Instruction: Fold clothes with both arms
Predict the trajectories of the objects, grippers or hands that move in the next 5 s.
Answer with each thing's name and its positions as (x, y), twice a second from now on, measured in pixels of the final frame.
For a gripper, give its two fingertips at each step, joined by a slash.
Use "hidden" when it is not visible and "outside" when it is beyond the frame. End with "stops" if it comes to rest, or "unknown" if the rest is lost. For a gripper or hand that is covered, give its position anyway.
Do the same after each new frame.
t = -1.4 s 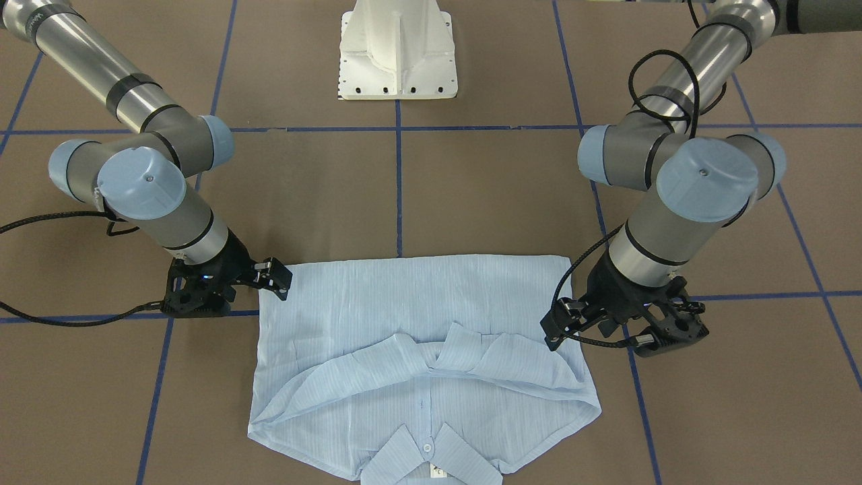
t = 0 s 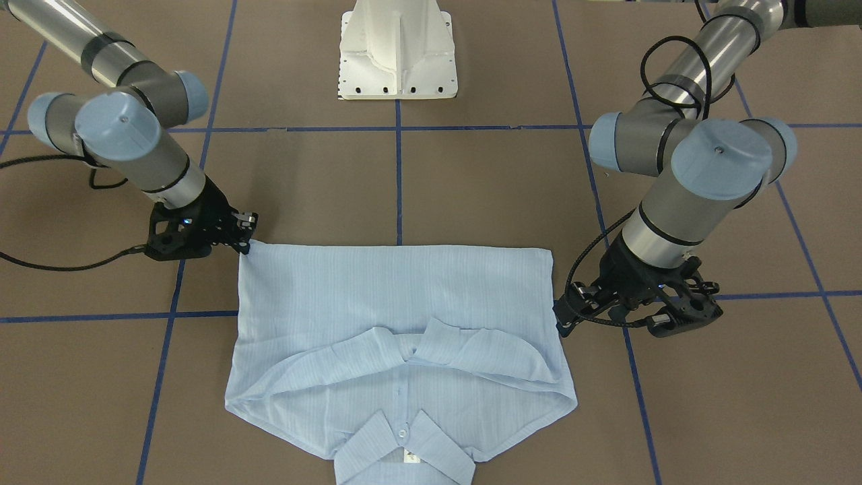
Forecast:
light blue collared shirt: (400, 349) (354, 286) (307, 223) (284, 194) (284, 195) (284, 197) (284, 198) (284, 198) (297, 205) (321, 219) (346, 233)
robot's left gripper: (610, 321)/(562, 332) (616, 300)/(568, 309) (621, 278)/(574, 287) (594, 257)/(548, 262) (504, 218)/(462, 226) (463, 211)/(422, 221) (454, 206)/(416, 215) (452, 205)/(417, 214) (435, 211)/(432, 212) (445, 227)/(445, 227) (488, 286)/(487, 286)
robot's right gripper: (246, 249)/(246, 249) (207, 142)/(207, 143) (228, 55)/(227, 55) (270, 42)/(248, 50) (277, 65)/(235, 84) (270, 75)/(226, 94) (270, 76)/(226, 96) (268, 77)/(224, 97) (266, 78)/(221, 98) (263, 80)/(219, 99) (261, 85)/(217, 104)

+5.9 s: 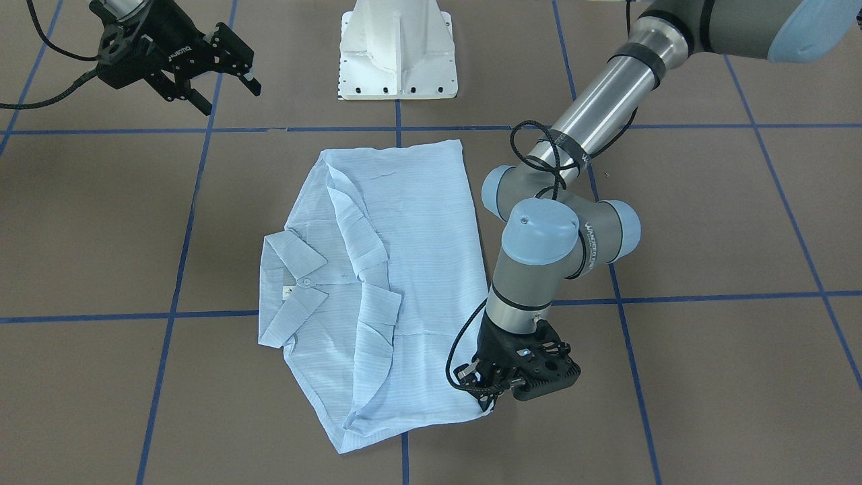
robot's left gripper: (485, 406)/(484, 406) (496, 410)/(478, 414) (549, 372)/(500, 381) (605, 295)/(556, 299) (616, 268)/(568, 271) (615, 269)/(568, 272) (614, 270)/(567, 274) (612, 270)/(565, 274) (603, 268)/(556, 271) stops
robot's right gripper: (258, 94)/(213, 112) (263, 99)/(217, 117) (284, 128)/(237, 144) (328, 156)/(281, 170) (361, 176)/(317, 192) (367, 187)/(325, 203) (365, 190)/(325, 205) (349, 201)/(309, 217) (283, 216)/(239, 232) (253, 218)/(204, 237) (329, 251)/(281, 272)

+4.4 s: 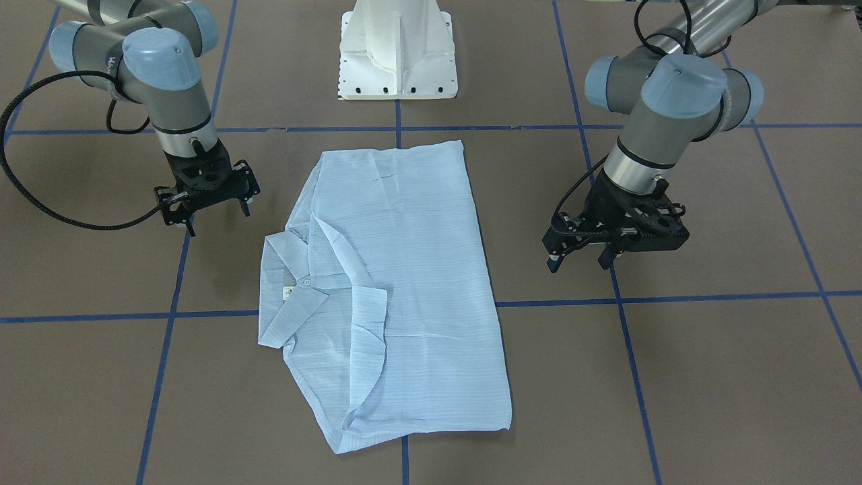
robot's left gripper: (599, 268)/(552, 270) (600, 269)/(552, 271) (601, 273)/(554, 275) (599, 276)/(553, 278) (599, 276)/(552, 278) (594, 274)/(548, 276) (586, 271)/(539, 273) (563, 252)/(518, 252) (494, 183)/(455, 185) (459, 141)/(425, 149) (456, 141)/(424, 150)
robot's right gripper: (244, 214)/(195, 232) (319, 248)/(271, 269) (379, 266)/(333, 284) (385, 272)/(341, 288) (371, 275)/(327, 290) (340, 290)/(293, 305) (295, 305)/(245, 322) (263, 295)/(209, 315) (276, 227)/(225, 243) (300, 190)/(251, 204) (303, 186)/(255, 201)

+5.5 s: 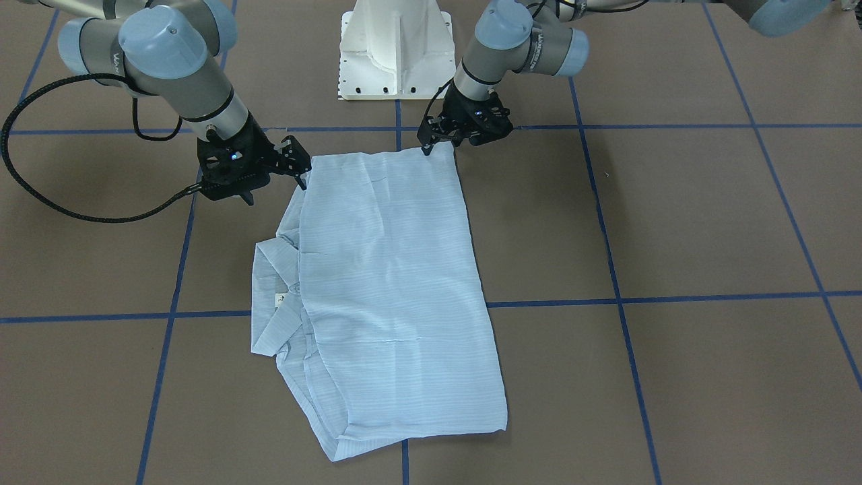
robot's left gripper: (453, 146)/(425, 154) (454, 154)/(430, 161) (452, 154)/(428, 161) (450, 153)/(426, 160) (438, 156)/(431, 158) stops
robot's right gripper: (303, 187)/(255, 201) (302, 188)/(254, 202) (300, 188)/(252, 202) (299, 188)/(251, 202) (299, 188)/(251, 202) (306, 184)/(258, 195) (343, 166)/(300, 165) (348, 164)/(309, 152) (349, 168)/(312, 153) stops

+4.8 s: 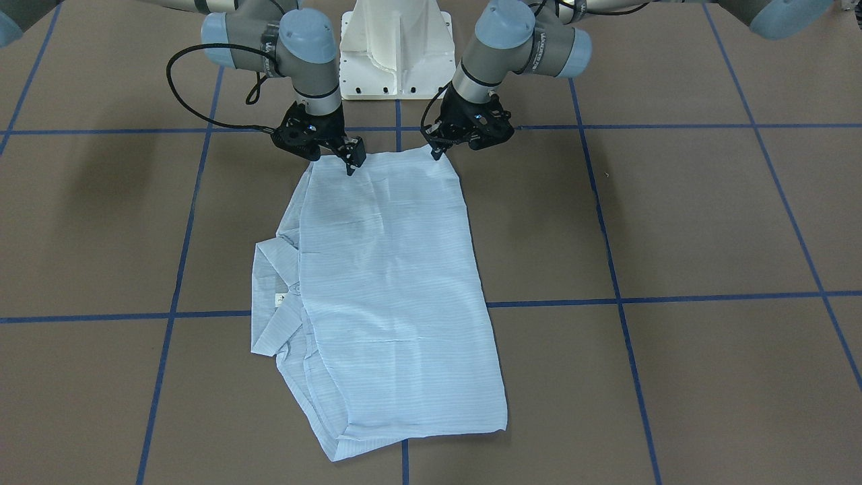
light blue collared shirt: (384, 300) (384, 300) (384, 300) (384, 297) (384, 287) (385, 239) (386, 190) (386, 202) (386, 220) (385, 237) (385, 241)
robot's left gripper: (435, 158)/(434, 158) (435, 158)/(434, 158) (435, 159)/(435, 159) (435, 159)/(435, 159) (437, 138)/(436, 138) (444, 85)/(444, 85) (449, 48)/(449, 48) (451, 84)/(451, 84) (461, 146)/(460, 146) (461, 194)/(461, 194) (460, 234)/(460, 234)
robot's right gripper: (350, 172)/(313, 157) (350, 172)/(315, 158) (344, 168)/(328, 161) (342, 159)/(341, 159) (346, 143)/(345, 142) (347, 89)/(347, 89) (352, 51)/(351, 51) (351, 105)/(351, 105) (352, 168)/(351, 168) (348, 222)/(347, 222) (341, 260)/(340, 260)

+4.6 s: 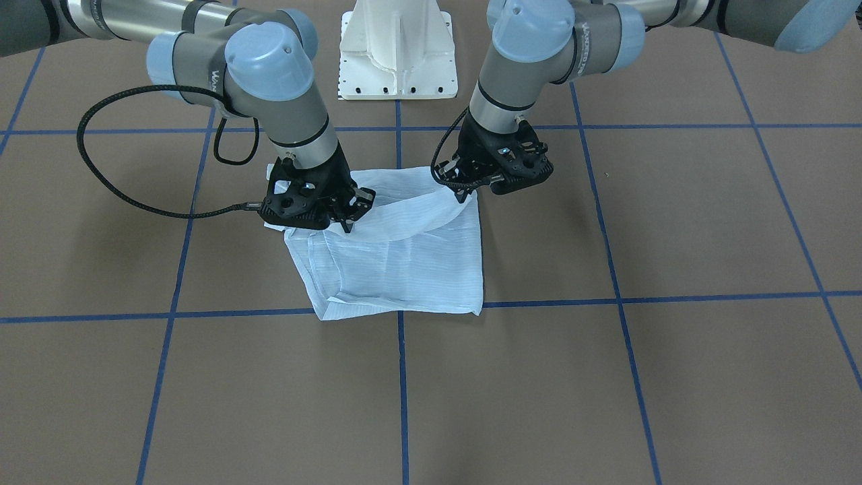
robot's left gripper: (461, 199)/(460, 199) (460, 239)/(459, 239) (458, 256)/(457, 257) (468, 258)/(449, 264) (510, 264)/(466, 278) (609, 257)/(558, 263) (782, 237)/(723, 233) outside outside outside outside
robot's right gripper: (347, 227)/(347, 227) (341, 265)/(341, 265) (346, 287)/(346, 287) (353, 289)/(340, 287) (354, 293)/(305, 290) (245, 307)/(188, 311) (77, 282)/(9, 295) outside outside outside outside

